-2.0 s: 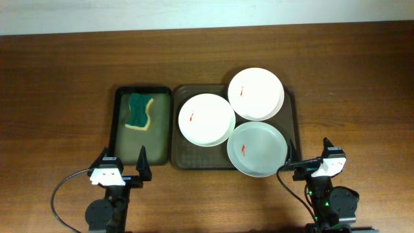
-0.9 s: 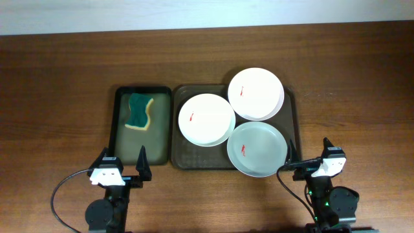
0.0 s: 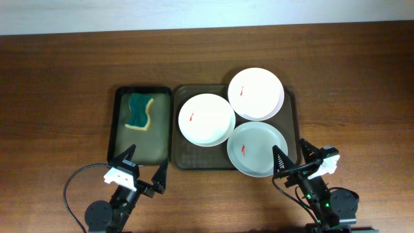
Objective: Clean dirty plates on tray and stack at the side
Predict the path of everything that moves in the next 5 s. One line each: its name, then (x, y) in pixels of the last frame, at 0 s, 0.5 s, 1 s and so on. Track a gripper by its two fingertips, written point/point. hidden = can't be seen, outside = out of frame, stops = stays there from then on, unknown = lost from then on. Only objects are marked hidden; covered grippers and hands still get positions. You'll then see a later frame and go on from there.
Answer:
robot's left gripper: (136, 146)/(166, 158) (116, 136)/(154, 151) (127, 112)/(153, 112) (134, 121)/(149, 119) (120, 117)/(142, 111) (121, 110)/(144, 104) (130, 112)/(146, 109) (130, 115)/(147, 111) (130, 115)/(148, 111) (126, 111)/(145, 107) (132, 114)/(148, 112)
robot's right gripper: (276, 147)/(301, 141) (277, 143)/(301, 133) (266, 110)/(285, 116) (242, 119)/(257, 119) (249, 118)/(267, 117) (245, 119)/(266, 118) (238, 114)/(257, 114) (231, 122)/(240, 122) (233, 120)/(235, 120) stops

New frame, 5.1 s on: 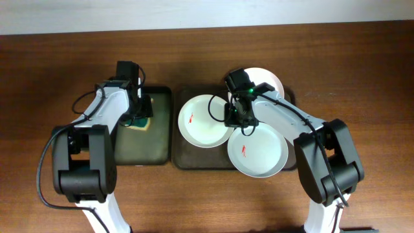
green and yellow sponge: (139, 113) (134, 96) (130, 79) (141, 81) (165, 93) (189, 103) (196, 114) (199, 117) (204, 118) (199, 110) (140, 117)
white plate: (206, 121) (206, 122) (206, 122) (206, 122) (207, 122) (212, 122) (212, 122) (213, 122) (216, 122) (212, 122) (211, 122)
pale pink plate: (256, 94) (256, 94) (256, 94) (256, 94) (256, 94) (259, 94) (259, 94) (261, 94) (263, 93) stops
pale blue plate: (258, 150) (258, 150) (259, 150) (259, 150) (260, 150) (263, 151) (263, 151) (265, 151) (268, 151) stops
robot's left gripper: (133, 116)/(148, 113) (136, 103)/(136, 103) (127, 81)/(127, 81) (138, 96)/(138, 96) (166, 90)/(166, 90) (196, 103)/(196, 103) (199, 115)/(199, 115) (203, 116)/(203, 116) (209, 119)/(209, 119) (206, 115)/(206, 115) (143, 116)/(143, 116)
robot's right gripper: (234, 123)/(234, 123) (234, 123)/(234, 123) (234, 124)/(235, 124) (234, 124)/(234, 124) (232, 123)/(232, 123) (239, 123)/(239, 123) (239, 123)/(239, 123) (240, 123)/(240, 123) (243, 123)/(243, 123) (240, 123)/(240, 123) (238, 124)/(238, 124)

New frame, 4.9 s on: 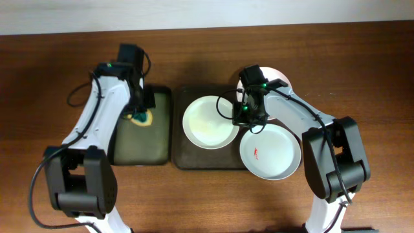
green and yellow sponge: (140, 114) (137, 128) (138, 124) stops
white plate: (211, 122) (211, 122) (211, 122) (199, 115) (187, 107) (164, 108) (153, 96) (150, 89) (198, 96) (283, 107) (334, 113)
robot's left gripper: (143, 107)/(143, 107) (133, 126)/(142, 124) (92, 94)/(125, 82) (83, 94)/(117, 81) stops
robot's right gripper: (238, 124)/(238, 124) (238, 124)/(238, 124) (236, 124)/(240, 124) (236, 125)/(236, 125) (227, 110)/(228, 110) (187, 109)/(187, 109) (174, 94)/(174, 94) (180, 84)/(180, 84) (208, 87)/(208, 87) (360, 108)/(360, 108) (354, 131)/(357, 135)

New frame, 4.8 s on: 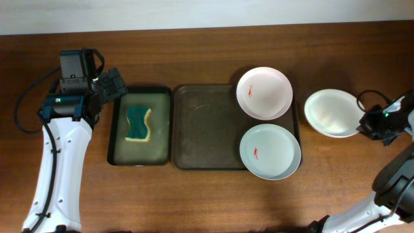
white plate: (334, 113) (332, 114) (330, 114) (330, 115) (326, 117) stops
pale pink plate: (265, 93) (265, 93) (265, 93) (265, 93) (263, 93) (261, 93) (261, 93) (256, 93) (215, 120) stops
robot's right gripper: (358, 129)/(359, 130) (339, 124)/(341, 126) (311, 115)/(311, 115) (305, 115)/(306, 115) (299, 121)/(299, 121) (298, 112)/(319, 119) (289, 86)/(299, 87) (283, 95)/(283, 95) (243, 117)/(243, 117) (243, 120)/(250, 121) (242, 120)/(243, 120)

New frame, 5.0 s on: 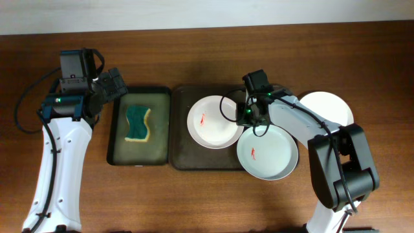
green and yellow sponge: (138, 124) (138, 124) (138, 124) (138, 124) (137, 126) (134, 105) (133, 98) (132, 96) (132, 97) (140, 90) (153, 78)
robot's left gripper: (83, 95)/(117, 81) (83, 92)/(116, 79) (120, 109)/(152, 104) (130, 125)/(150, 123) (137, 126)/(142, 126) (142, 121)/(142, 121) (120, 86)/(120, 86) (128, 94)/(128, 94) (133, 97)/(133, 97) (141, 111)/(141, 111) (155, 79)/(155, 79)
robot's right gripper: (242, 120)/(243, 120) (243, 120)/(243, 120) (242, 120)/(243, 120) (241, 120)/(241, 120) (240, 120)/(241, 120) (240, 120)/(241, 120) (231, 117)/(246, 118) (242, 115)/(247, 116) (239, 119)/(241, 119) stops

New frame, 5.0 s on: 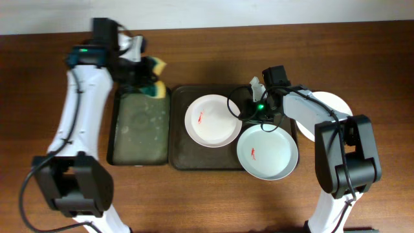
green and yellow sponge: (153, 78) (177, 96) (199, 111) (191, 108) (154, 108) (131, 110) (130, 117) (129, 125) stops
pale pink plate: (213, 121) (213, 121) (214, 120) (215, 118) (214, 120) (213, 120) (213, 120) (213, 120) (214, 120) (210, 103) (176, 104)
robot's left gripper: (155, 79)/(155, 79) (197, 106)/(197, 106) (203, 108)/(203, 108) (220, 108)/(220, 108) (196, 85)/(196, 85) (136, 115)/(136, 115) (120, 130)/(136, 127) (93, 85)/(129, 75) (84, 83)/(123, 73) stops
robot's right gripper: (240, 118)/(240, 118) (240, 118)/(240, 118) (240, 118)/(241, 118) (242, 118)/(242, 118) (240, 118)/(241, 118) (240, 118)/(240, 118) (240, 118)/(240, 118) (240, 117)/(240, 117) (240, 118)/(241, 118) (242, 100)/(242, 100) (199, 96)/(199, 96)

